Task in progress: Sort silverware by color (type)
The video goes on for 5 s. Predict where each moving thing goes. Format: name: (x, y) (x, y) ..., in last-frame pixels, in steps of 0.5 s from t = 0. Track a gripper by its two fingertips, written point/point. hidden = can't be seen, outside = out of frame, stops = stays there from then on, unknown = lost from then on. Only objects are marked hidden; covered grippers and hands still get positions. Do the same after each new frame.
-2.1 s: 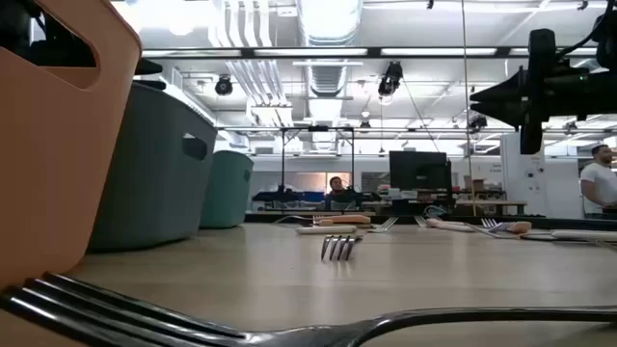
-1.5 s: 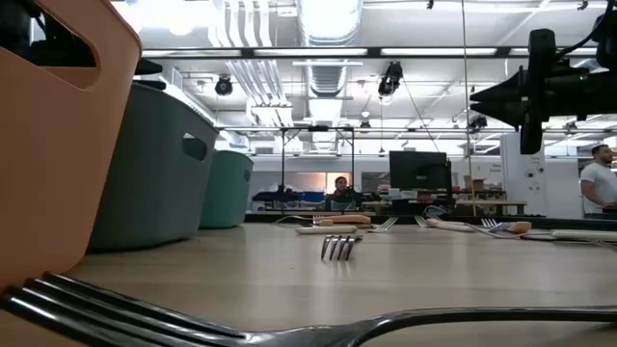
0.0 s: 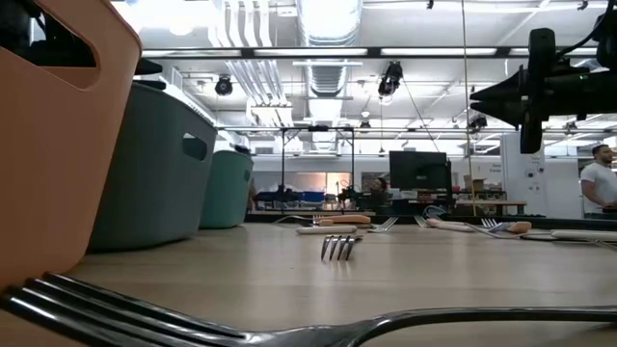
peach-handled fork: (508, 227) (508, 227) (508, 227) (508, 227) (508, 227) (508, 226) (508, 226) (507, 226) (492, 213) (420, 145) (370, 96)
robot's right gripper: (464, 114)/(466, 121) (465, 115)/(466, 122) (470, 126)/(475, 131) (481, 141)/(487, 142) (487, 167)/(497, 167) (493, 206)/(509, 205) (495, 232)/(509, 230) (496, 232)/(501, 232) (488, 217)/(489, 217) (397, 131)/(398, 132) (368, 88)/(369, 89)

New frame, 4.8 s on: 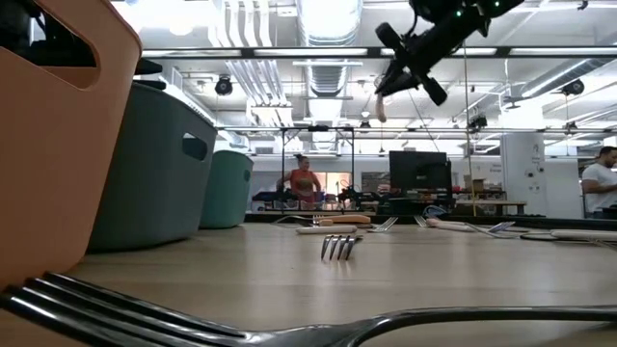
peach-handled fork: (380, 99) (356, 91) (332, 83) (310, 68) (295, 60) (291, 56) (288, 50) (284, 43) (277, 35) (273, 34) (270, 34)
robot's left gripper: (165, 84)/(163, 71) (165, 84)/(163, 70) (165, 44)/(161, 28) (198, 50)/(200, 37) (237, 52)/(242, 43) (275, 58)/(280, 49) (272, 57)/(279, 51) (274, 53)/(281, 47) (274, 50)/(281, 44) (275, 47)/(282, 41) (278, 45)/(280, 43)
robot's right gripper: (375, 95)/(376, 96) (364, 92)/(365, 93) (336, 81)/(337, 82) (306, 56)/(307, 57) (292, 44)/(293, 45) (286, 36)/(287, 37) (287, 35)/(288, 35) (283, 23)/(284, 24) (277, 10)/(278, 11) (273, 3)/(274, 4) (275, 9)/(275, 10)

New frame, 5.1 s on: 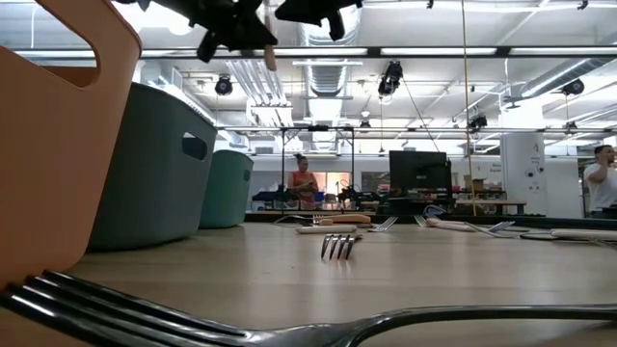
peach-handled fork: (269, 34) (200, 92) hidden hidden hidden hidden hidden hidden hidden hidden hidden
pink-handled fork: (467, 226) (467, 226) (467, 226) (467, 226) (467, 226) (469, 226) (430, 187) (381, 138) (332, 90) (303, 78) (288, 77)
robot's left gripper: (272, 45)/(274, 43) (174, 114)/(176, 115) (150, 158)/(156, 162) (188, 106)/(196, 104) (198, 64)/(205, 59) (201, 70)/(209, 65) (199, 67)/(206, 61) (239, 68)/(246, 59) (252, 74)/(260, 64) (260, 62)/(267, 52) (260, 61)/(267, 51)
robot's right gripper: (278, 14)/(279, 16) (342, 76)/(348, 80) (411, 140)/(416, 138) (433, 192)/(441, 192) (445, 213)/(454, 213) (450, 231)/(459, 231) (450, 229)/(455, 229) (377, 120)/(380, 123) (324, 70)/(327, 72) (289, 72)/(292, 74) (279, 67)/(282, 68)

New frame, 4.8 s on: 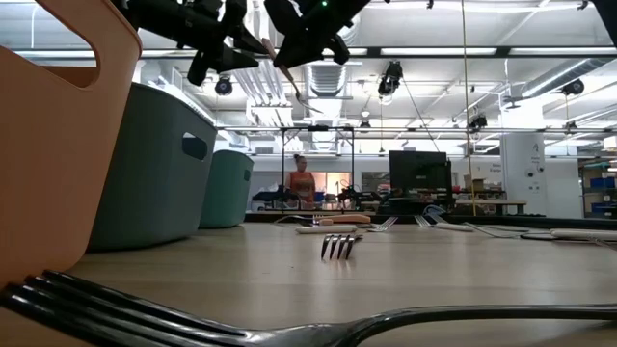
pink-handled fork: (288, 77) (288, 77) (285, 78) (270, 88) (231, 111) hidden hidden hidden hidden hidden hidden
all-metal fork: (477, 226) (477, 226) (477, 226) (477, 226) (477, 226) (477, 226) (477, 226) (477, 226) (476, 226) (474, 226) (464, 213)
teal basket: (212, 189) (212, 189) (212, 189) (212, 189) (201, 189) (196, 189) stops
robot's left gripper: (259, 63)/(267, 53) (261, 55)/(268, 45) (270, 59)/(275, 51) (270, 53)/(271, 50) (229, 91)/(231, 89) (180, 80)/(183, 79) (161, 125)/(165, 127) (189, 96)/(193, 96) (160, 101)/(163, 102) (163, 94)/(167, 94) (170, 88)/(175, 88)
robot's right gripper: (279, 66)/(282, 67) (275, 63)/(278, 64) (272, 60)/(275, 62) (272, 60)/(276, 62) (314, 92)/(327, 96) (350, 116)/(361, 116) (412, 164)/(422, 160) (470, 217)/(480, 213) (470, 230)/(479, 226) (473, 241)/(481, 239) (475, 239)/(476, 239)

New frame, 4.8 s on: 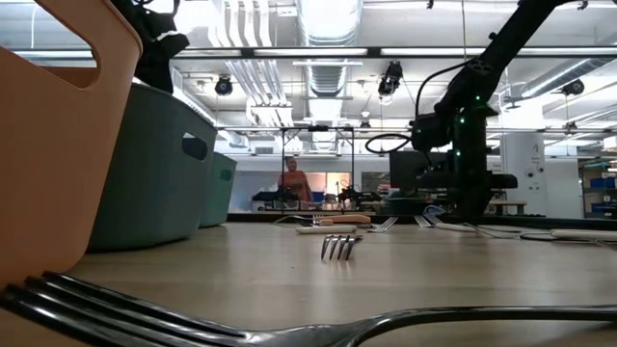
all-metal fork: (472, 226) (453, 194) (427, 154) (386, 88) (370, 61) (366, 55) (365, 62) (361, 68) (356, 68) (353, 64) (344, 64)
robot's left gripper: (165, 92)/(170, 92) (196, 66)/(200, 64) (237, 58)/(239, 52) (278, 56)/(279, 50) (317, 48)/(318, 38) (342, 46)/(344, 36) (351, 47)/(353, 38) (350, 55)/(353, 46) (348, 57)/(351, 48) (350, 53)/(350, 52) (340, 59)/(340, 59)
robot's right gripper: (478, 245)/(479, 245) (456, 207)/(457, 207) (421, 152)/(422, 152) (380, 85)/(380, 85) (364, 56)/(364, 57) (361, 53)/(361, 53) (363, 63)/(364, 64) (359, 71)/(360, 72) (354, 71)/(354, 71) (351, 66)/(352, 66) (361, 63)/(362, 64)

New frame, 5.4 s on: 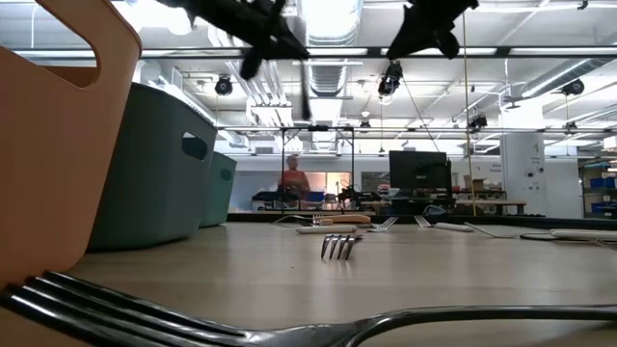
all-metal fork: (303, 67) (148, 35) (85, 39) (85, 48) hidden hidden hidden hidden hidden hidden hidden
robot's left gripper: (307, 54)/(307, 54) (190, 3)/(190, 3) (102, 53)/(102, 53) (95, 68)/(95, 68) (92, 69)/(91, 59) outside outside outside outside outside outside
robot's right gripper: (386, 59)/(387, 59) (411, 78)/(415, 81) (478, 106)/(490, 109) (527, 131)/(535, 131) (561, 152)/(564, 150) (587, 177)/(592, 179) (584, 188)/(586, 191) (566, 213)/(568, 214) (545, 236)/(547, 236) (523, 236)/(527, 236) (514, 235)/(520, 235)

